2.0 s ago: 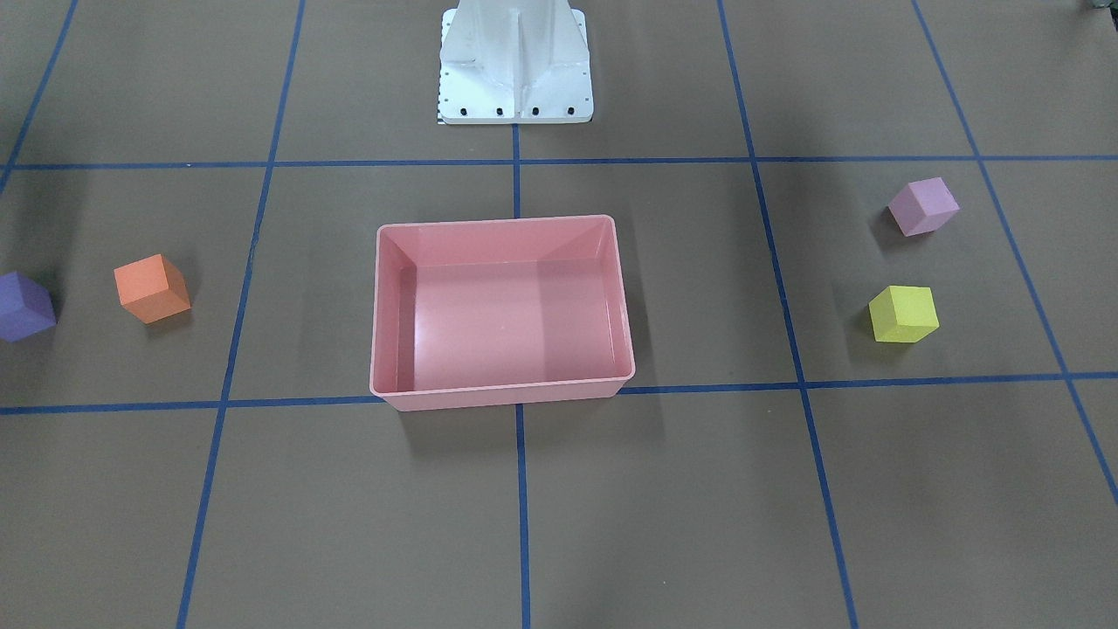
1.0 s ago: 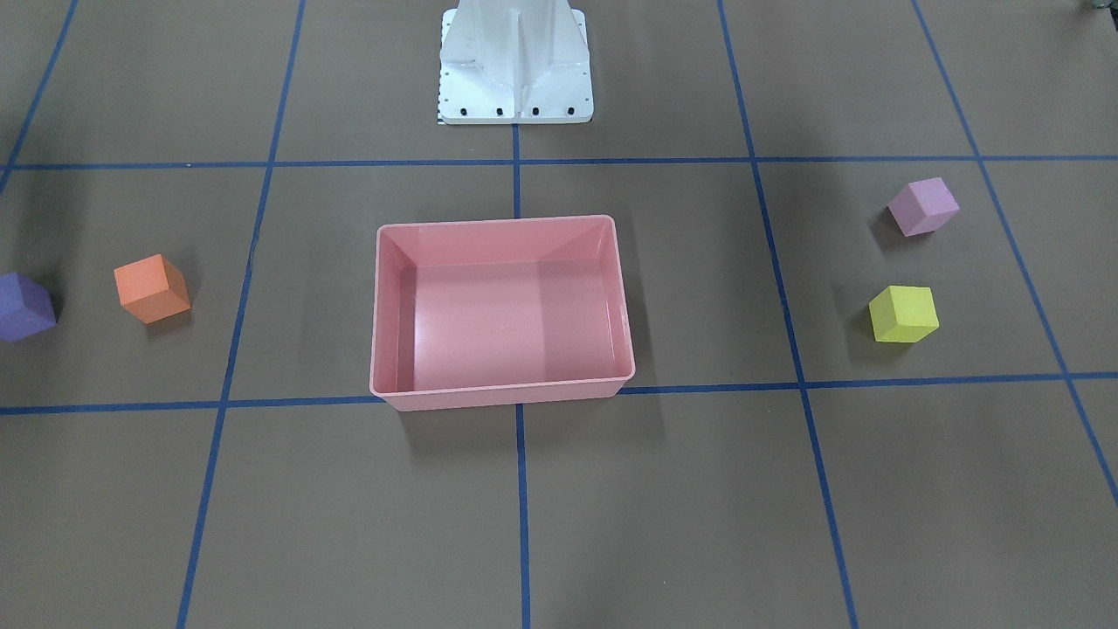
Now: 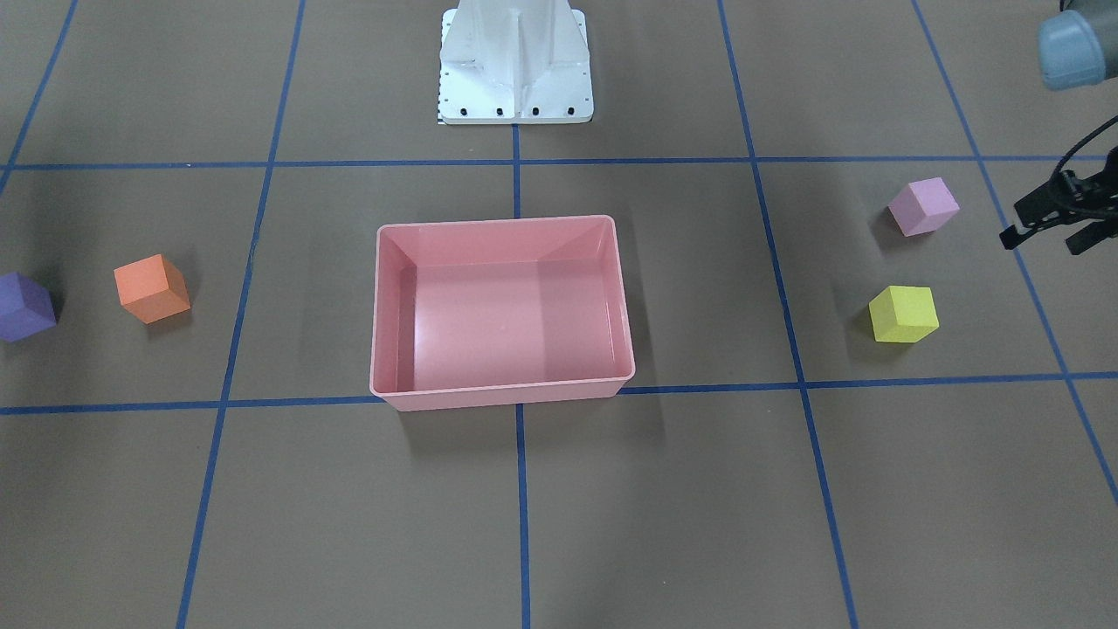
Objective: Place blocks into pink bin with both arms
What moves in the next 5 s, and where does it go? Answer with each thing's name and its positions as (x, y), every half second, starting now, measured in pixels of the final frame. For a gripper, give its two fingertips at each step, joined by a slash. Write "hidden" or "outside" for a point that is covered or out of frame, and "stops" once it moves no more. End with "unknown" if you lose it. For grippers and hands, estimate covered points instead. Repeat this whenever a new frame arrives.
yellow block: (903, 314) (903, 314) (903, 314) (903, 314) (903, 314) (903, 314) (896, 313) (886, 310) (876, 307) (804, 297) (702, 284)
robot's left gripper: (1071, 249)/(1009, 243) (992, 270)/(932, 269) (984, 276)/(923, 275) (973, 295)/(912, 295) (957, 315)/(900, 315) (938, 317)/(882, 317) (923, 314)/(871, 313) (910, 310)/(876, 310) (905, 302)/(873, 304) (827, 293)/(793, 300) (716, 275)/(680, 283)
robot's right gripper: outside outside outside outside outside outside outside outside (106, 285)/(27, 299) (163, 286)/(89, 301) (171, 284)/(100, 298)

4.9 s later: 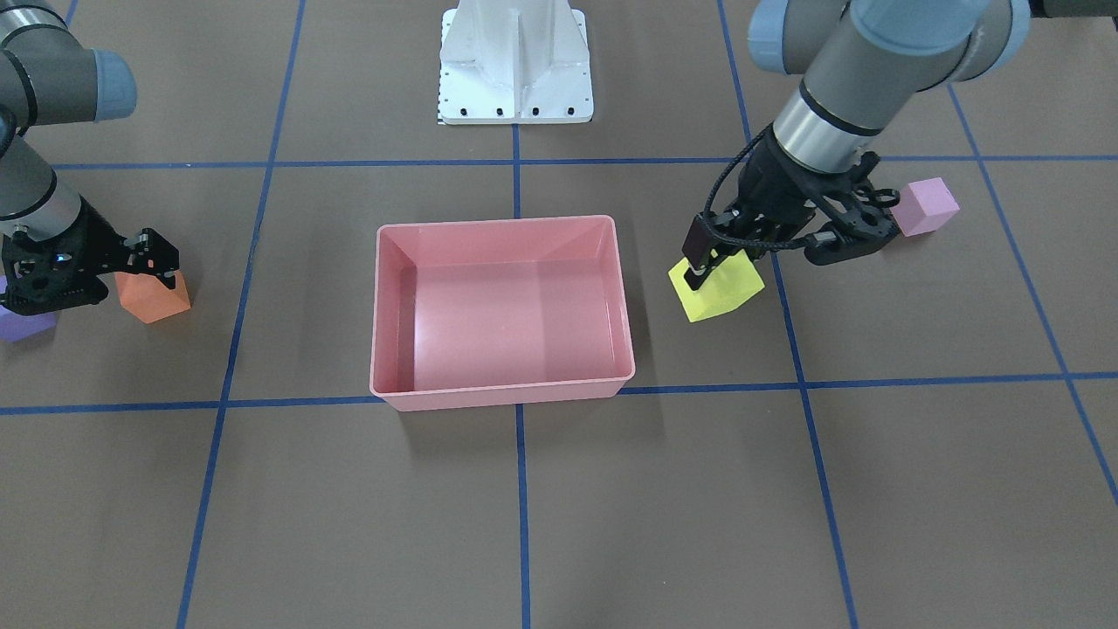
yellow block: (716, 285) (651, 282) (587, 279) (555, 286) (535, 295) stops
orange block: (152, 288) (152, 288) (152, 288) (151, 289) (150, 289) (147, 282) (255, 282) (368, 283) (431, 297) (433, 328) (433, 335)
robot's left gripper: (731, 277)/(695, 285) (680, 271)/(644, 279) (605, 270)/(568, 278) (549, 261)/(510, 271) (543, 255)/(480, 269) (635, 268)/(568, 278) (844, 247)/(776, 247) (983, 195)/(913, 191) (1046, 163)/(978, 160) (1047, 162)/(988, 167) (985, 190)/(930, 201)
robot's right gripper: (169, 284)/(98, 298) (178, 285)/(110, 298) (179, 285)/(111, 297) (175, 289)/(118, 299) (172, 292)/(125, 300) (170, 281)/(124, 291) (296, 256)/(245, 265) (424, 271)/(375, 274) (456, 287)/(410, 290) (470, 282)/(400, 287) (460, 277)/(388, 283)

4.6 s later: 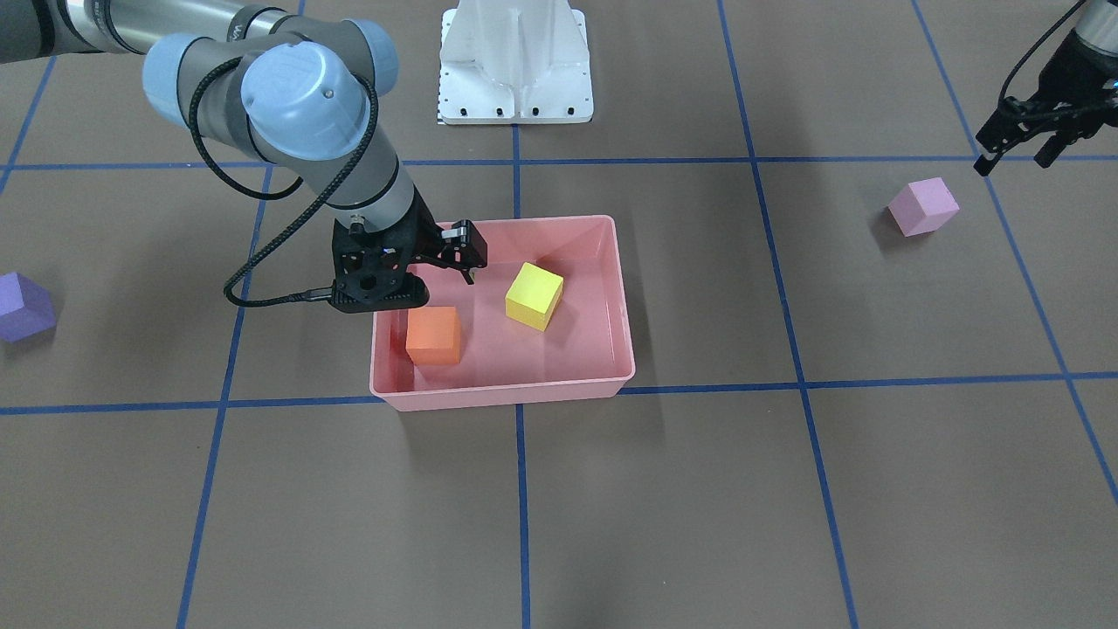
light pink block: (922, 206) (922, 206) (922, 206) (917, 205) (905, 203) (893, 201) (851, 204) (765, 217) (713, 212) (661, 208) (598, 210)
robot's left gripper: (1037, 166)/(979, 174) (980, 194)/(925, 205) (976, 205)/(923, 214) (960, 202)/(909, 210) (934, 202)/(888, 209) (912, 196)/(880, 200) (871, 203)/(837, 208) (777, 211)/(742, 217) (735, 198)/(697, 205) (712, 200)/(674, 207) (610, 197)/(571, 205)
robot's right gripper: (469, 280)/(398, 286) (458, 278)/(385, 284) (435, 279)/(360, 285) (392, 285)/(316, 289) (274, 309)/(195, 312) (118, 324)/(34, 333) outside outside (21, 295)/outside (37, 288)/outside (37, 299)/outside

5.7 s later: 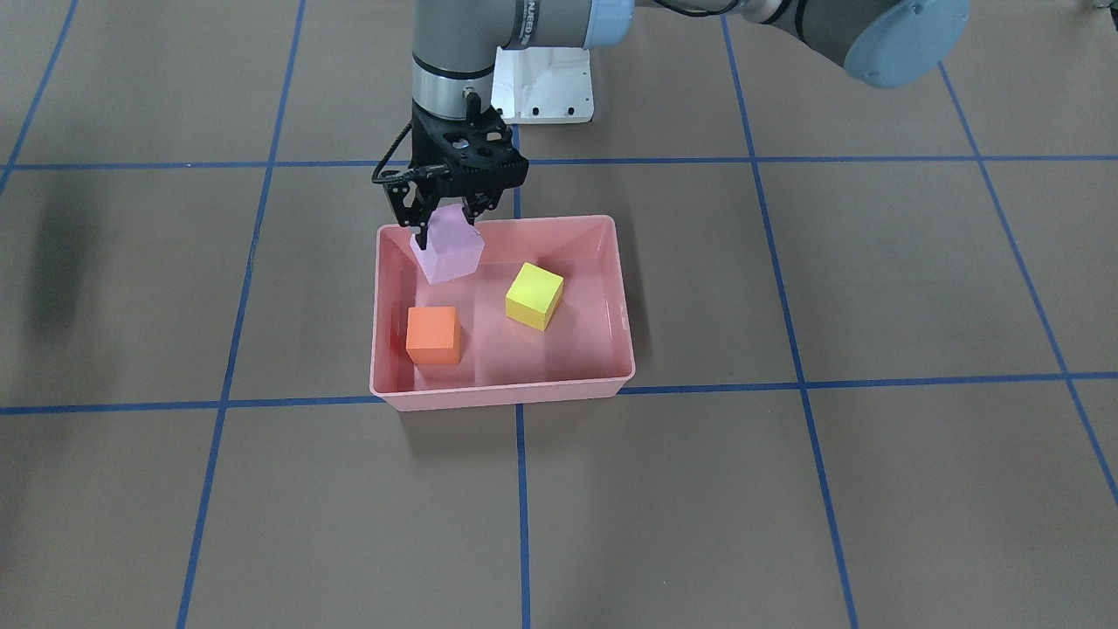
light pink block: (447, 245) (449, 279) (434, 282) stops
purple block: hidden hidden (0, 330) (128, 309) (296, 281) (435, 270) (487, 307) (538, 345) (552, 355) stops
robot's left gripper: (465, 237)/(426, 245) (478, 241)/(412, 252) (558, 220)/(482, 229) (796, 252)/(718, 253) (1066, 256)/(978, 242) outside/(1097, 223) outside/(1112, 221) outside outside outside outside
robot's right gripper: outside outside outside (136, 294)/(85, 301) (352, 257)/(303, 259) (463, 259)/(418, 261) (492, 270)/(433, 272) (398, 269)/(325, 268) (98, 283)/(14, 290) outside outside

